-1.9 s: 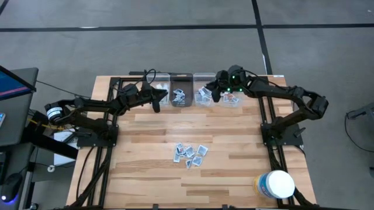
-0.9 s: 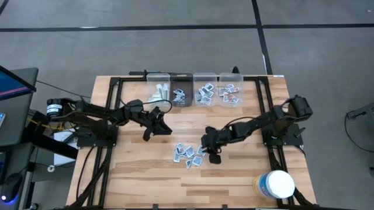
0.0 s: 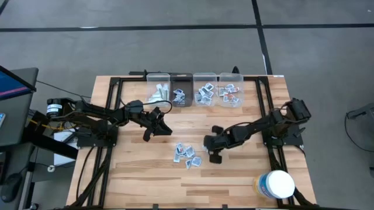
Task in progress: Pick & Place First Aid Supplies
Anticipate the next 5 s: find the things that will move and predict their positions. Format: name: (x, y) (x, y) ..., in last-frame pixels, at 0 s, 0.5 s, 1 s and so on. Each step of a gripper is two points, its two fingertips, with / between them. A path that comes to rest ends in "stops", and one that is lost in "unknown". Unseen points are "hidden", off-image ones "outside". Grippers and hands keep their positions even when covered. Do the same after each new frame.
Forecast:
square blue-white wipe packet: (206, 149) hidden hidden hidden (192, 117) (197, 121) (197, 112) (199, 100) (207, 89) (209, 75) (203, 74)
robot's left gripper: (172, 133)/(171, 134) (172, 132)/(171, 134) (172, 132)/(171, 134) (172, 132)/(171, 134) (172, 132)/(171, 134) (172, 130)/(171, 132) (172, 128)/(171, 130) (172, 119)/(171, 121) (170, 102)/(170, 104) (164, 87)/(165, 89) (162, 85)/(164, 87)
robot's right gripper: (208, 146)/(208, 146) (206, 142)/(206, 141) (208, 146)/(208, 142) (208, 146)/(208, 146) (193, 125)/(193, 125) (198, 122)/(198, 122) (198, 117)/(198, 117) (196, 99)/(196, 99) (206, 90)/(206, 90) (213, 78)/(213, 78) (204, 72)/(204, 71)

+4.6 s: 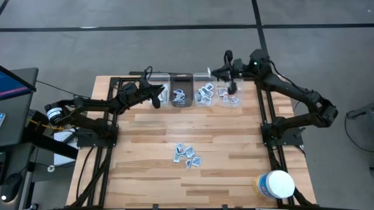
square blue-white wipe packet: (209, 72) (201, 74) (199, 86) stops
square blue-white wipe packet: (197, 161) (197, 161) (197, 161) (197, 161) (197, 161) (197, 161) (197, 161) (196, 160) (195, 159) (185, 145) (179, 128)
robot's left gripper: (163, 86)/(165, 88) (162, 85)/(164, 87) (164, 87)/(165, 89) (168, 100)/(169, 103) (164, 118)/(164, 121) (164, 129)/(164, 132) stops
robot's right gripper: (210, 74)/(210, 73) (202, 75)/(202, 74) (202, 85)/(203, 81) (195, 109)/(195, 103) (195, 139)/(194, 133) (199, 156)/(199, 149) (199, 162)/(199, 156) (201, 157)/(201, 157) (198, 155)/(198, 155) (188, 142)/(188, 142) (180, 124)/(180, 124)

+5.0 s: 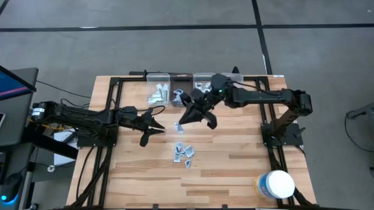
square blue-white wipe packet: (179, 128) (181, 122) (180, 102) (178, 81) (178, 75) (181, 81) (182, 84) (183, 87) (185, 90) stops
robot's left gripper: (165, 129)/(164, 132) (165, 127)/(165, 130) (164, 117)/(165, 120) (159, 99)/(160, 101) (154, 87)/(156, 89) (158, 89)/(160, 91) (164, 96)/(166, 98) (168, 108)/(169, 110) (166, 124)/(166, 127) (164, 144)/(163, 147) (164, 147)/(163, 150)
robot's right gripper: (180, 124)/(180, 124) (181, 118)/(181, 118) (181, 98)/(181, 98) (182, 78)/(182, 78) (182, 71)/(182, 71) (184, 77)/(184, 77) (183, 86)/(184, 82) (182, 106)/(182, 102) (184, 139)/(184, 135) (190, 162)/(187, 158) (191, 165)/(188, 162)

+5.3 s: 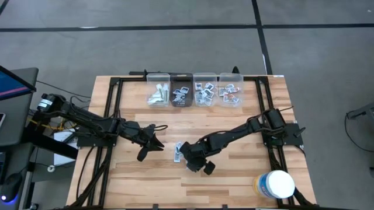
small blue-white packet: (188, 164) hidden hidden hidden hidden hidden hidden hidden (181, 95) hidden hidden
robot's left gripper: (164, 147)/(163, 150) (164, 147)/(163, 150) (164, 147)/(163, 150) (165, 145)/(164, 148) (166, 132)/(166, 135) (166, 117)/(167, 119) (162, 101)/(163, 103) (156, 90)/(157, 92) (155, 88)/(157, 89) (159, 93)/(160, 94) (165, 115)/(165, 116)
robot's right gripper: (192, 167)/(189, 164) (192, 166)/(189, 164) (190, 164)/(190, 164) (178, 141)/(178, 141) (179, 124)/(179, 124) (179, 103)/(179, 103) (179, 85)/(179, 84) (178, 86)/(179, 84) (181, 87)/(182, 84) (173, 90)/(173, 87) (166, 103)/(166, 99)

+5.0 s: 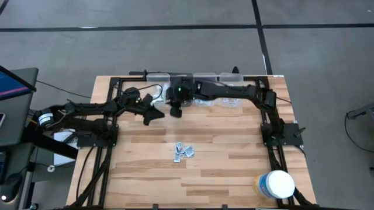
robot's left gripper: (165, 115)/(165, 116) (163, 135)/(162, 137) (167, 136)/(167, 139) (174, 144)/(173, 147) (177, 151)/(176, 154) (177, 152)/(176, 154) (177, 151)/(175, 156) (178, 149)/(176, 154) (178, 150)/(176, 155) (178, 151)/(178, 151) (184, 149)/(184, 149)
robot's right gripper: (166, 103)/(166, 99) (171, 123)/(172, 119) (186, 125)/(187, 121) (210, 126)/(211, 122) (222, 132)/(222, 128) (220, 132)/(221, 128) stops

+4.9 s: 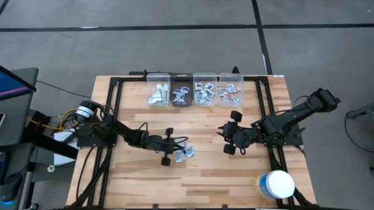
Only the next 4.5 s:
square blue-white wipe packet: (185, 90) (185, 90) (185, 90) (185, 90) (186, 93) (187, 95) stops
blue-white wipe packet: (181, 146) (182, 138) hidden hidden hidden hidden (185, 87) stops
robot's left gripper: (183, 149)/(183, 149) (188, 130)/(188, 130) (183, 106)/(183, 106) (185, 86)/(186, 86) (184, 85)/(184, 86) (184, 87)/(185, 89) (194, 113)/(194, 116) (191, 140)/(191, 143) (184, 146)/(184, 149) (181, 143)/(181, 150)
robot's right gripper: (217, 133)/(218, 129) (219, 124)/(220, 120) (218, 116)/(219, 113) (216, 100)/(218, 97) (216, 100)/(218, 97) (214, 102)/(216, 99) (213, 115)/(215, 112) (212, 128)/(214, 124) (214, 136)/(215, 133) (215, 134)/(216, 131)

